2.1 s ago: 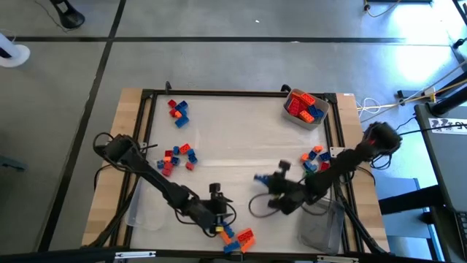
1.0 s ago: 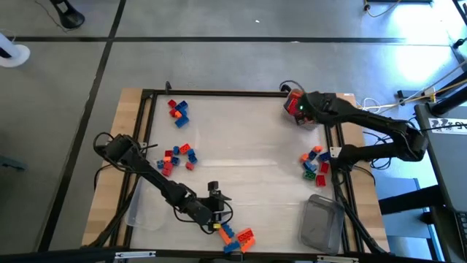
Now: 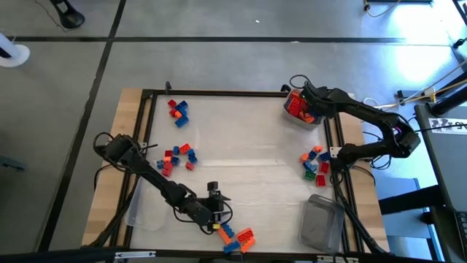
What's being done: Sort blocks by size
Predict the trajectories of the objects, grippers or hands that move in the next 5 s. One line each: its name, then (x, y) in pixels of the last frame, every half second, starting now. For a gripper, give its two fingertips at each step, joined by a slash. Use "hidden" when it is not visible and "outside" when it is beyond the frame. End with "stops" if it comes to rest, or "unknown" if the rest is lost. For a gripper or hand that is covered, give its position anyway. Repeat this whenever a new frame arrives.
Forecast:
long blue brick: (228, 230) (228, 230) (228, 230) (228, 230) (228, 230) (228, 230) (231, 224) (238, 206) (242, 194) stops
robot's left gripper: (231, 201)/(231, 211) (231, 201)/(231, 211) (231, 201)/(231, 212) (231, 201)/(231, 212) (231, 219)/(227, 230) (231, 218)/(228, 228) (233, 214)/(230, 224) (239, 189)/(240, 199) (241, 182)/(243, 191) stops
robot's right gripper: (324, 108)/(328, 108) (322, 108)/(328, 107) (322, 107)/(330, 106) (302, 118)/(310, 115) (275, 152)/(280, 145) (268, 176)/(272, 167) (266, 176)/(270, 168) (265, 177)/(269, 169) (257, 187)/(260, 179) (246, 201)/(248, 192) (245, 199)/(247, 191)

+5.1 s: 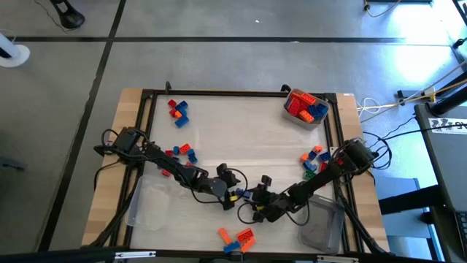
long blue brick: (242, 194) (243, 194) (251, 182) (258, 169) hidden hidden hidden hidden hidden hidden hidden
robot's left gripper: (241, 182)/(243, 192) (241, 184)/(242, 194) (232, 188)/(234, 198) (227, 187)/(229, 197) (226, 186)/(229, 197) (226, 186)/(228, 196) (226, 186)/(228, 196) (226, 186)/(228, 196) (226, 187)/(228, 197) (226, 187)/(229, 197) (229, 192)/(230, 203)
robot's right gripper: (245, 199)/(247, 191) (245, 196)/(246, 191) (245, 196)/(247, 191) (254, 180)/(256, 175) (277, 144)/(280, 140) (301, 118)/(306, 115) (314, 111)/(318, 110) (315, 108)/(319, 107) (315, 108)/(322, 107) (312, 106)/(322, 104) (284, 127)/(292, 120)

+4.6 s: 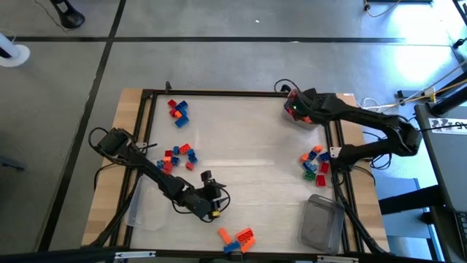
long orange brick: (225, 236) (225, 236) (225, 236) (225, 236) (225, 236) (227, 236) (232, 232) (233, 231) (233, 231) (235, 227) (232, 215)
long red-orange brick: (244, 235) (244, 235) (244, 235) (244, 235) (244, 235) (244, 235) (256, 229) stops
robot's left gripper: (227, 187)/(229, 197) (230, 195)/(231, 206) (228, 217)/(225, 228) (226, 228)/(221, 239) (226, 228)/(221, 238) (227, 227)/(224, 234) (225, 231)/(225, 231) (228, 226)/(228, 228) (240, 220)/(236, 231) (239, 216)/(235, 226) (229, 192)/(229, 202)
robot's right gripper: (308, 105)/(318, 102) (279, 136)/(286, 128) (264, 181)/(267, 170) (255, 199)/(258, 188) stops

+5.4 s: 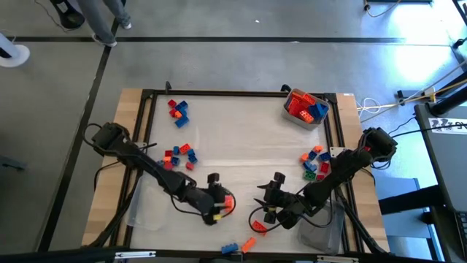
long orange brick: (228, 203) (228, 203) (229, 205) (230, 199) (232, 194) (233, 189) (235, 186) (233, 191) (233, 190) (234, 191) (238, 191)
robot's left gripper: (230, 196)/(229, 206) (232, 199)/(227, 208) (234, 201)/(228, 210) (236, 187)/(236, 196) (236, 188)/(233, 197) (235, 187)/(231, 196) (236, 184)/(231, 192) (234, 188)/(232, 198) (237, 184)/(234, 193) (235, 186)/(232, 194) (241, 186)/(239, 192)

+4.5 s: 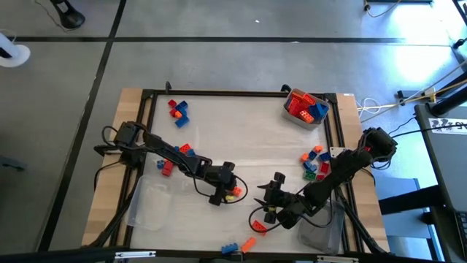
long orange brick: (234, 191) (238, 191) (242, 191) (246, 191) (246, 187) (248, 181) (258, 168) (268, 155) hidden hidden hidden
robot's left gripper: (235, 186)/(232, 194) (241, 186)/(239, 192) (248, 185)/(246, 192) (249, 186)/(247, 193) (249, 186)/(247, 194) (245, 183)/(243, 190) (247, 174)/(245, 185) (238, 171)/(236, 183) stops
robot's right gripper: (255, 198)/(258, 188) (255, 200)/(258, 189) (250, 197)/(252, 186) (247, 198)/(249, 186) (248, 195)/(249, 187) (250, 190)/(252, 183) (250, 191)/(251, 184) (268, 160)/(272, 154) (291, 124)/(297, 119) (295, 106)/(300, 102) (294, 100)/(300, 97)

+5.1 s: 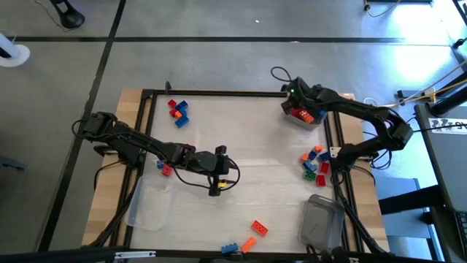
robot's left gripper: (238, 169)/(236, 181) (238, 169)/(236, 181) (238, 169)/(236, 181) (239, 178)/(237, 191) (245, 196)/(242, 209) (253, 207)/(249, 218) (261, 216)/(256, 227) (261, 219)/(255, 229) (263, 217)/(257, 228) (262, 220)/(258, 227) (262, 223)/(260, 226)
robot's right gripper: (295, 99)/(301, 97) (293, 99)/(302, 95) (289, 101)/(298, 95) (268, 150)/(273, 140) (274, 194)/(276, 181) stops

